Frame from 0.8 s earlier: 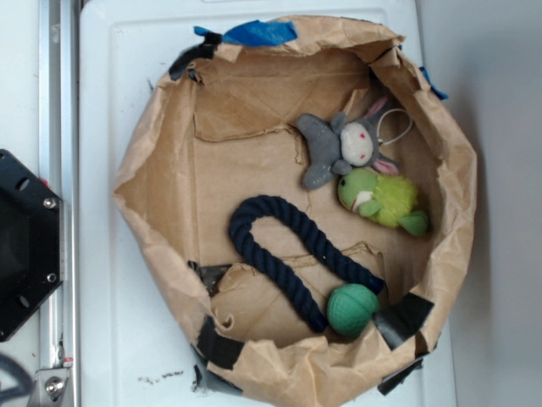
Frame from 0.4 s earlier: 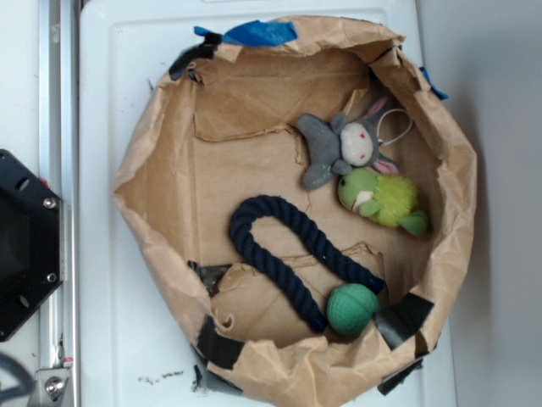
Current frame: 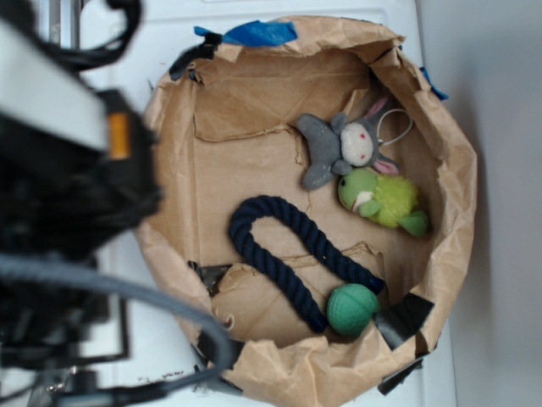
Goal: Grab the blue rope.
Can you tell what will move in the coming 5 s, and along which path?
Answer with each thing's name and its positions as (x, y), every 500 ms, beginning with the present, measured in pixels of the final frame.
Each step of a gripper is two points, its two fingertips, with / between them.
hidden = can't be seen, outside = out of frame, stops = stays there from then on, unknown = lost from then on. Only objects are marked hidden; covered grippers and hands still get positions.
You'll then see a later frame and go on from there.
green plush toy: (382, 200) (382, 200) (382, 200) (382, 200) (382, 200) (382, 200) (376, 212) (373, 218) stops
robot's right gripper: (109, 176)/(110, 312) (204, 166)/(231, 274) (262, 154)/(298, 239) (265, 157)/(303, 230) (242, 151)/(284, 214) (253, 155)/(295, 215) (259, 167)/(294, 231) (257, 168)/(288, 234) (245, 182)/(282, 251) (244, 178)/(278, 246) (256, 173)/(289, 237)

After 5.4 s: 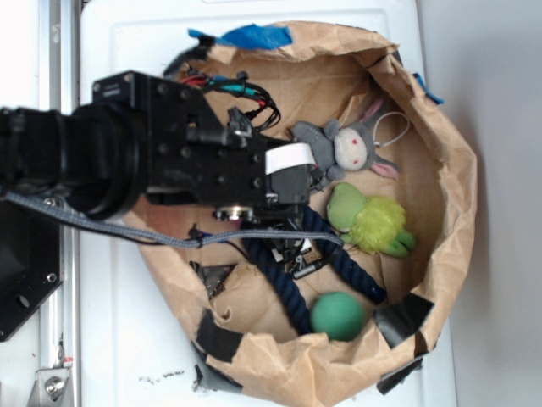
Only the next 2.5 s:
dark blue rope: (298, 257) (299, 257) (296, 255) (294, 253) (281, 228) (268, 203)
green ball: (337, 317) (334, 310) (337, 305) (341, 300) (323, 326) (304, 354)
robot's right gripper: (270, 180)/(296, 244) (277, 193)/(297, 242) (281, 202)/(293, 233) (272, 198)/(283, 229) (270, 181)/(278, 222) (271, 145)/(279, 194)

